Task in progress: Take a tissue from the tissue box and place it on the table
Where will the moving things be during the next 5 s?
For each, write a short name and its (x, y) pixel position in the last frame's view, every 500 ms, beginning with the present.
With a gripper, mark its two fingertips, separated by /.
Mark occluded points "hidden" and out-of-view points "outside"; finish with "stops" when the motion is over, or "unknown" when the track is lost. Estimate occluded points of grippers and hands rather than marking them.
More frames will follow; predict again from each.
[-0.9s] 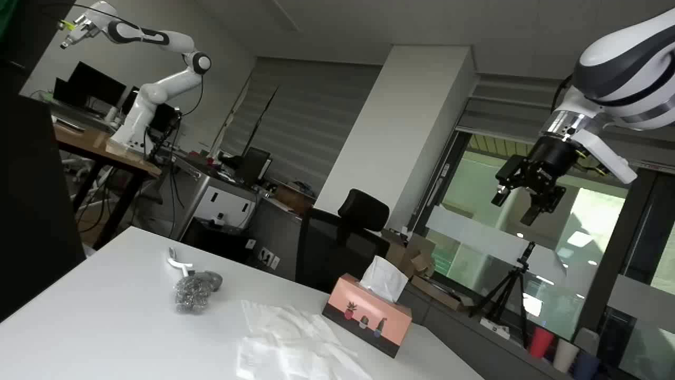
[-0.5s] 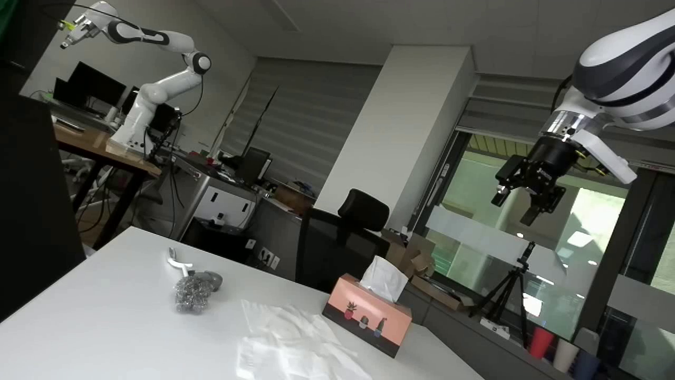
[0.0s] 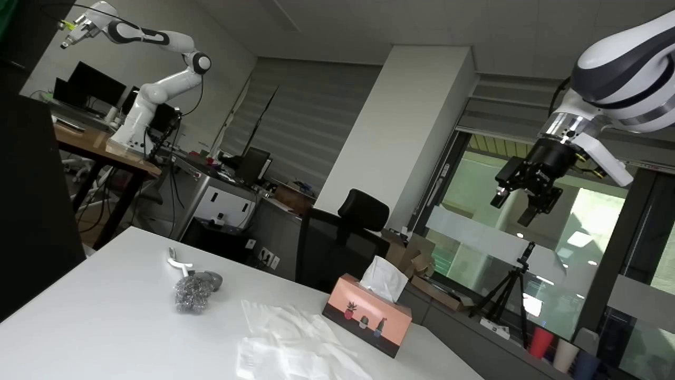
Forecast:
white tissue: (384, 280) (384, 280) (384, 280) (384, 280) (384, 280) (384, 280) (384, 280) (384, 280) (384, 282) (386, 279) (385, 266)
gripper: (521, 223)/(496, 207) (496, 257)/(485, 254) (465, 273)/(450, 278) (458, 271)/(442, 275) (458, 271)/(442, 275) (433, 271)/(422, 276) (402, 282)/(395, 289) (380, 277)/(375, 286) (377, 273)/(375, 278) (379, 269)/(379, 269) (383, 238)/(383, 238)

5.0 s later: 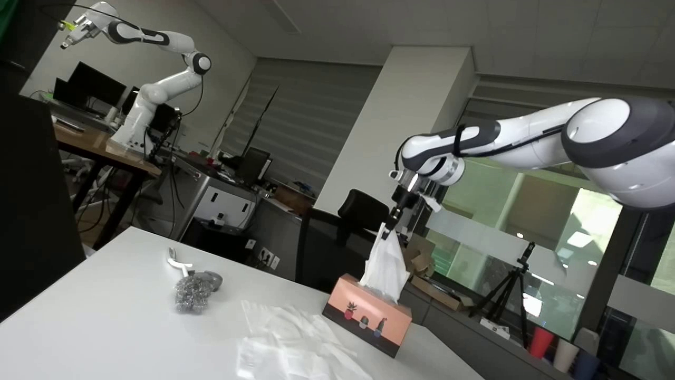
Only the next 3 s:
white tissue: (385, 266) (377, 279) (368, 292) (363, 316) (381, 347) (365, 361) (338, 364)
gripper: (383, 238)/(383, 238) (382, 202)/(382, 202) (374, 223)/(375, 223) (379, 287)/(379, 287) (387, 337)/(387, 337) (359, 357)/(362, 359) (356, 340)/(354, 353)

